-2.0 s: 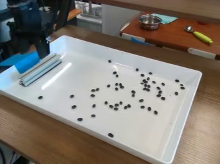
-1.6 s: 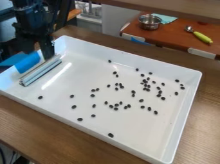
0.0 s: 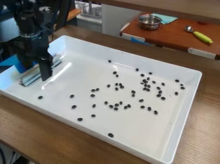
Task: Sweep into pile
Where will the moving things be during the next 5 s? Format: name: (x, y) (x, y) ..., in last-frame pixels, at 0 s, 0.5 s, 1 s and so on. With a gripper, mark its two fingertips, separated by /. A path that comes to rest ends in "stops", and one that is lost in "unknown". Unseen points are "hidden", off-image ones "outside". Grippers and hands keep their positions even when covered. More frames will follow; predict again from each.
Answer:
silver aluminium bar: (41, 70) (42, 76) (47, 81) (57, 86) (75, 95) (105, 109) (135, 123) (116, 98) (100, 83) (84, 71) (77, 66)
dark beans: (129, 93) (129, 93) (129, 93) (130, 93) (131, 94) (137, 100) (144, 105) stops
black robot gripper: (28, 68)/(46, 80) (26, 78)/(39, 88) (29, 87)/(39, 95) (39, 93)/(49, 102) (57, 103)/(68, 112) (86, 119)/(99, 128) (116, 135)/(130, 143) (96, 109)/(109, 117) (81, 92)/(93, 99) (66, 78)/(78, 84) (61, 72)/(72, 77)

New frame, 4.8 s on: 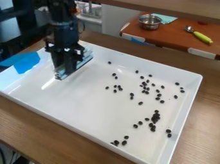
silver aluminium bar: (74, 63) (81, 70) (92, 74) (103, 77) (119, 83) (139, 94) (159, 103) (156, 102) (124, 90) (98, 79) (92, 74)
dark beans: (145, 106) (145, 106) (145, 106) (145, 106) (147, 106) (151, 109) (158, 111) stops
black robot gripper: (58, 70)/(69, 75) (66, 75)/(76, 81) (77, 79)/(87, 85) (90, 83)/(100, 89) (106, 89)/(117, 96) (126, 100)/(138, 107) (143, 109)/(157, 116) (140, 108)/(154, 115) (106, 97)/(118, 104) (78, 86)/(89, 93) (75, 80)/(86, 86)

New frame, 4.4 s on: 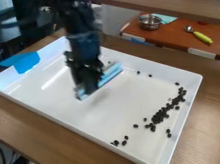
silver aluminium bar: (99, 80) (93, 75) (87, 69) (96, 75) (112, 82) (127, 88) (139, 94) (112, 93) (70, 75) (73, 74) (85, 74)
dark beans: (159, 112) (159, 112) (159, 112) (159, 112) (160, 111) (160, 111) (160, 111) (158, 112) (158, 112) (159, 111) (162, 106)
black robot gripper: (78, 88)/(89, 94) (75, 82)/(86, 88) (72, 76)/(83, 81) (81, 81)/(92, 87) (97, 88)/(108, 94) (113, 95)/(124, 102) (124, 101)/(135, 108) (96, 98)/(106, 104) (51, 80)/(62, 87) (57, 80)/(68, 86) (70, 81)/(80, 87)

